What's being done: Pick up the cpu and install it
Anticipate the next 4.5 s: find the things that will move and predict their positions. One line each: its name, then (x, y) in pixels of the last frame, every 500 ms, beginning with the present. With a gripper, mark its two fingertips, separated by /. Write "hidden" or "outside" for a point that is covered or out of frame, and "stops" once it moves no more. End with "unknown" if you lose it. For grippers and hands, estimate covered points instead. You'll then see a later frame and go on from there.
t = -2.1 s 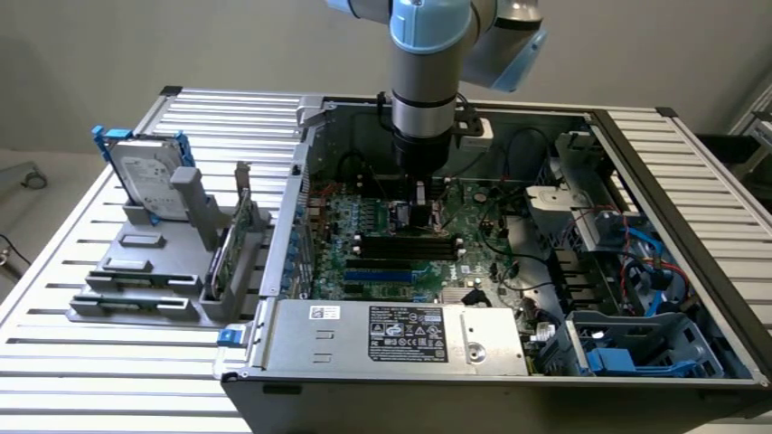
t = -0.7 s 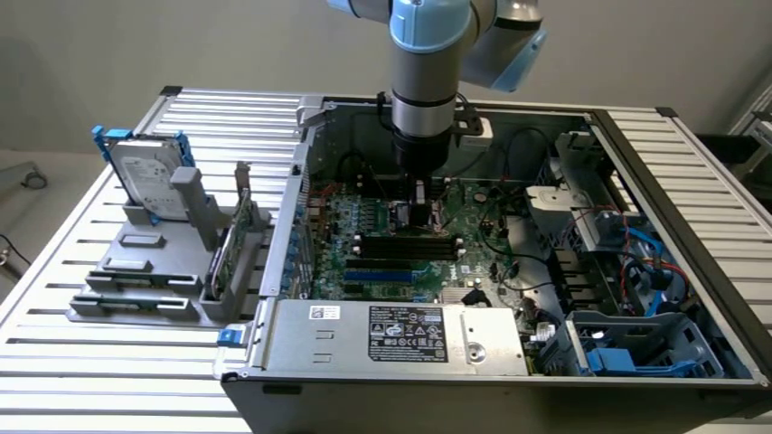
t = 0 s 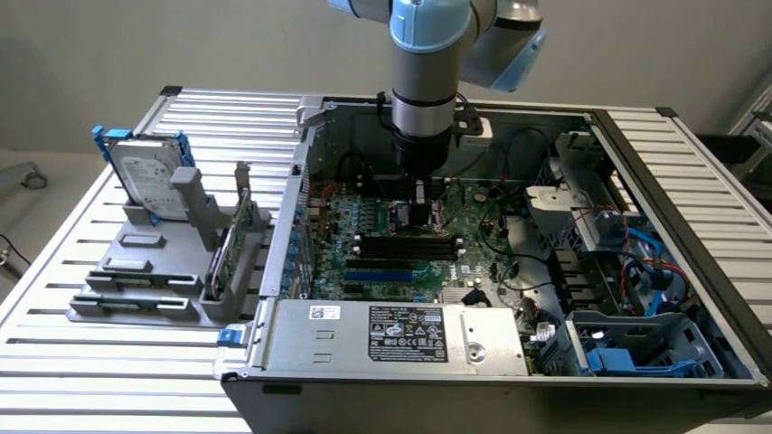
metal CPU socket retention plate: (413, 212) (412, 211) (411, 209) (408, 207) (405, 205) (401, 203) (396, 202) (392, 201) stops
gripper: (415, 228)/(414, 203) (416, 227)/(414, 202) (415, 225)/(414, 200) (412, 224)/(411, 199) (409, 219)/(408, 201) (404, 213)/(403, 203) (396, 207)/(396, 206) (388, 206)/(388, 206) stops

